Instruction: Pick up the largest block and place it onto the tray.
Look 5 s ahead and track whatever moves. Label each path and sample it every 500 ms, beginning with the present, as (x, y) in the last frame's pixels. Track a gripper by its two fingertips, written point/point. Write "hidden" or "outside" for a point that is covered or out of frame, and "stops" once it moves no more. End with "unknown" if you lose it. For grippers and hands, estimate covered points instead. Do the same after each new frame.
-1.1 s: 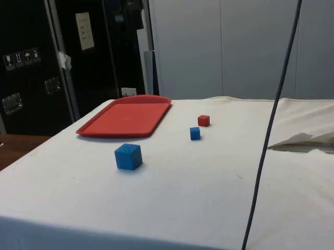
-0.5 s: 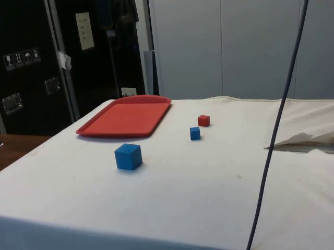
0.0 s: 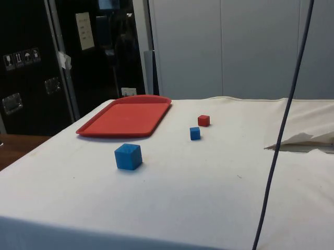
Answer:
large blue block: (128, 157) (128, 157) (128, 157) (128, 157) (128, 157) (128, 157) (129, 156) (127, 147) (123, 132) (118, 118) (114, 103)
robot gripper: (110, 55)/(127, 55) (106, 80)/(126, 74) (111, 104)/(128, 93) (116, 127)/(132, 112) (118, 136)/(134, 121) (118, 149)/(134, 132) (122, 157)/(135, 143) (120, 152)/(132, 139) (116, 138)/(128, 126) (111, 123)/(123, 113) (108, 108)/(119, 98)

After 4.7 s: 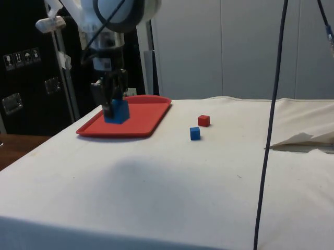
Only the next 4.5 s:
large blue block: (116, 111) (113, 96) (114, 90) (119, 87) (125, 89) (127, 97) (127, 104) (128, 108) (128, 113) (128, 114)
robot gripper: (109, 117)/(121, 106) (107, 101)/(118, 92) (108, 95)/(119, 87) (114, 91)/(124, 84) (120, 93)/(130, 86) (122, 101)/(131, 94) (122, 107)/(132, 100) (121, 110)/(133, 102) (120, 113)/(133, 105) (116, 102)/(131, 96)

